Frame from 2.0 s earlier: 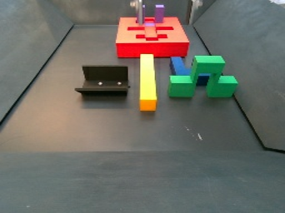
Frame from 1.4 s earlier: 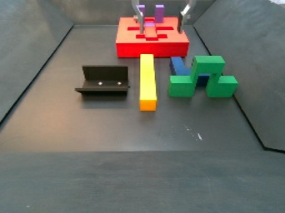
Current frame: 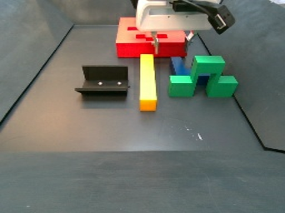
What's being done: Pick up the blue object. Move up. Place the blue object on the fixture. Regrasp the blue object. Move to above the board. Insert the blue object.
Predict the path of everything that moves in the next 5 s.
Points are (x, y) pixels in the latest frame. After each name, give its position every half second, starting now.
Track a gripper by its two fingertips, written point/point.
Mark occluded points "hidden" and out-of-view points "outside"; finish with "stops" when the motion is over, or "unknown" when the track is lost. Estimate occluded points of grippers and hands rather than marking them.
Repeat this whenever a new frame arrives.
blue U-shaped block: (191, 72) (191, 72) (191, 72) (191, 72) (191, 72) (189, 72) (189, 72) (189, 73) (190, 68) (187, 53) (169, 38)
gripper: (156, 52)/(183, 51) (158, 55)/(185, 55) (162, 58)/(188, 59) (157, 60)/(184, 61) (157, 62)/(183, 63) (165, 62)/(176, 62) (164, 63)/(176, 63) (165, 64)/(177, 64) (166, 56)/(178, 56) (161, 43)/(174, 43) (140, 22)/(153, 23)

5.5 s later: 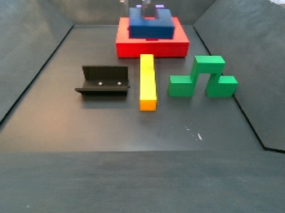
blue U-shaped block: (151, 24) (138, 31) (124, 38) (110, 46) (100, 57) (98, 65) (101, 68) (103, 70) stops
gripper: (126, 14)/(140, 15) (111, 18)/(126, 19) (100, 20)/(115, 21) (87, 30)/(103, 31) (77, 40)/(92, 42) (76, 47)/(91, 49) (79, 52)/(94, 54) (67, 52)/(100, 55) (65, 50)/(98, 53) (66, 48)/(99, 54) (68, 48)/(100, 54)

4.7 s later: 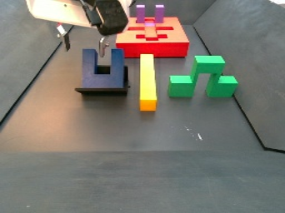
gripper: (66, 48)/(99, 54) (69, 47)/(101, 52) (69, 47)/(100, 47) (67, 48)/(98, 47) (71, 53)/(101, 50) (69, 56)/(100, 54) (68, 57)/(100, 58) (69, 59)/(101, 60) (78, 59)/(93, 60) stops

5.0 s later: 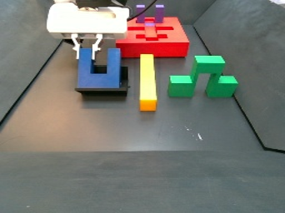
blue U-shaped block: (99, 69) (97, 63) (84, 3) hidden hidden hidden hidden hidden (145, 3) (147, 7) (150, 14)
gripper: (79, 60)/(93, 60) (76, 53)/(91, 53) outside outside outside outside outside outside outside (125, 2)/(138, 3) (129, 10)/(141, 10)

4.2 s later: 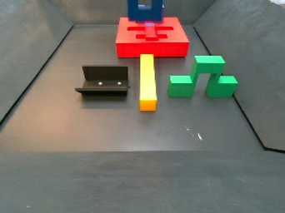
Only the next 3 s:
blue U-shaped block: (145, 3) (148, 10) (151, 17) (152, 21) stops
gripper: outside (127, 6)/(139, 6) (131, 11)/(143, 12) (134, 11)/(146, 12) (134, 12)/(146, 13) (135, 13)/(147, 13) (135, 17)/(147, 17)

